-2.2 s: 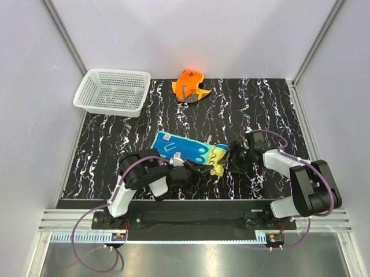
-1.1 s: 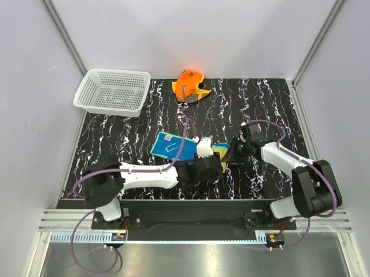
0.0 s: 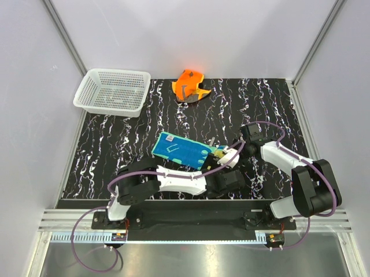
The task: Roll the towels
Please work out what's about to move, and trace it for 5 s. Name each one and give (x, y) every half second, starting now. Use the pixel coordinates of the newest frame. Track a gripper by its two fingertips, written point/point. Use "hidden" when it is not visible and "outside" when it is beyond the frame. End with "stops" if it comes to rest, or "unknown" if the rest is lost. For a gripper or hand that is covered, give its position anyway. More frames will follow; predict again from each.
robot's left gripper: (208, 163)/(225, 170) (215, 167)/(229, 173) (218, 169)/(218, 169) (209, 167)/(209, 167) (209, 165)/(209, 165) (209, 167)/(210, 167) (209, 169)/(210, 168) (205, 167)/(213, 165) (212, 173)/(225, 179) (208, 172)/(221, 179) (215, 173)/(218, 175)
robot's right gripper: (223, 164)/(224, 165) (223, 164)/(224, 165) (220, 163)/(227, 167) (224, 142)/(239, 149) (215, 156)/(224, 164) (209, 163)/(217, 170) (208, 163)/(210, 164) (213, 161)/(213, 161) (218, 166)/(218, 166) stops

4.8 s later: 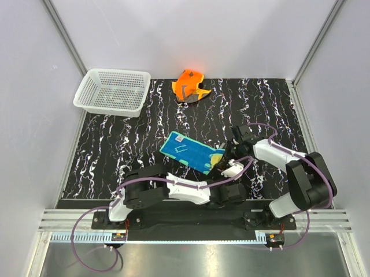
blue, green and yellow towel: (193, 153) (193, 153) (193, 152) (194, 151) (197, 153) (200, 155) (203, 156) stops
robot's left gripper: (211, 172)/(224, 179) (216, 173)/(217, 174) (215, 174)/(216, 175) (213, 172)/(214, 173) (214, 168)/(215, 168) (222, 172)/(223, 172) (222, 172)/(223, 171) (225, 172)/(225, 171) (217, 171)/(225, 169) (218, 173)/(231, 181) (216, 171)/(228, 179)
robot's right gripper: (218, 167)/(218, 167) (217, 166)/(218, 166) (215, 159)/(230, 166) (230, 143)/(246, 152) (220, 154)/(232, 163) (218, 155)/(228, 164) (222, 157)/(233, 166) (223, 161)/(230, 166) (226, 162)/(228, 163) (227, 165)/(228, 166) (227, 166)/(229, 167)

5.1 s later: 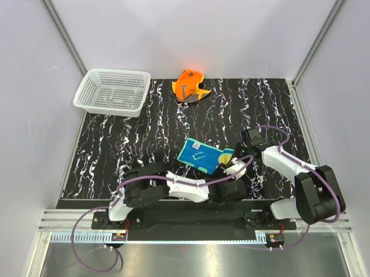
robot's left gripper: (217, 171)/(226, 176) (220, 174)/(221, 174) (219, 174)/(220, 175) (217, 173)/(218, 173) (219, 173)/(219, 173) (222, 173)/(222, 173) (221, 174)/(221, 173) (214, 181)/(221, 175) (216, 168)/(228, 172) (212, 174)/(223, 180) (215, 172)/(226, 179)
robot's right gripper: (227, 167)/(228, 168) (224, 167)/(230, 170) (226, 157)/(242, 164) (225, 152)/(240, 160) (222, 162)/(233, 170) (219, 162)/(229, 170) (219, 163)/(222, 166) (221, 161)/(224, 163) (220, 165)/(223, 166) stops

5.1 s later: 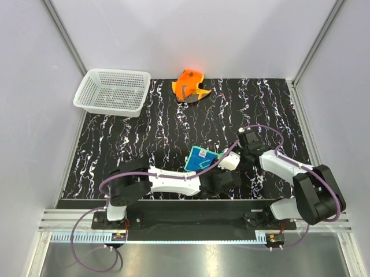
robot's left gripper: (215, 172)/(226, 179) (219, 175)/(220, 175) (214, 174)/(215, 174) (212, 172)/(212, 172) (215, 172)/(216, 172) (216, 172)/(216, 172) (215, 172)/(216, 171) (214, 174)/(218, 170) (203, 171)/(217, 174) (216, 173)/(229, 181) (215, 174)/(222, 178)
robot's right gripper: (220, 166)/(223, 167) (220, 166)/(222, 167) (216, 160)/(231, 166) (222, 149)/(236, 156) (216, 162)/(227, 170) (215, 162)/(226, 170) (217, 164)/(227, 172) (218, 165)/(222, 167) stops

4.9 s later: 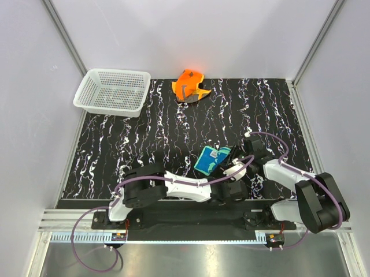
blue, green and yellow towel: (214, 161) (216, 161) (217, 161) (218, 159) (219, 158) (218, 158) (217, 157) (215, 154) (214, 148) (213, 141) (215, 140)
robot's left gripper: (213, 173)/(224, 181) (219, 176)/(220, 177) (221, 173)/(222, 174) (218, 177)/(220, 178) (215, 171)/(216, 171) (217, 168)/(217, 167) (215, 168)/(215, 167) (213, 165)/(213, 164) (211, 167)/(214, 161) (205, 164)/(210, 158) (201, 145)/(209, 143)
robot's right gripper: (219, 166)/(222, 168) (219, 166)/(226, 171) (227, 155)/(243, 164) (240, 139)/(255, 151) (231, 150)/(243, 161) (228, 153)/(238, 164) (225, 152)/(234, 162) (214, 149)/(223, 157) (214, 152)/(217, 154) (214, 137)/(216, 139) (218, 137)/(220, 138)

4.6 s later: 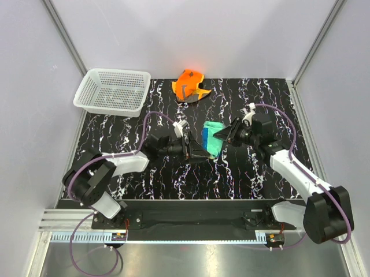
blue, green and yellow towel: (213, 139) (214, 140) (208, 139) (206, 137) (203, 137) (193, 128) (163, 95) (149, 97) (136, 98) (137, 97) (139, 96)
robot's left gripper: (203, 160)/(210, 155) (200, 147)/(208, 144) (207, 143)/(209, 138) (208, 144)/(208, 140) (207, 143)/(207, 137) (204, 139)/(204, 139) (160, 89)/(161, 89) (134, 87)/(136, 86) (138, 105)/(140, 104) (133, 104)/(144, 96) (101, 80)/(116, 70)
robot's right gripper: (215, 136)/(217, 137) (216, 137)/(218, 138) (210, 134)/(212, 135) (207, 134)/(208, 135) (204, 131)/(204, 133) (200, 128)/(205, 136) (210, 126)/(221, 133) (210, 146)/(223, 153) (208, 147)/(219, 154) (208, 147)/(219, 154) (203, 123)/(216, 130)

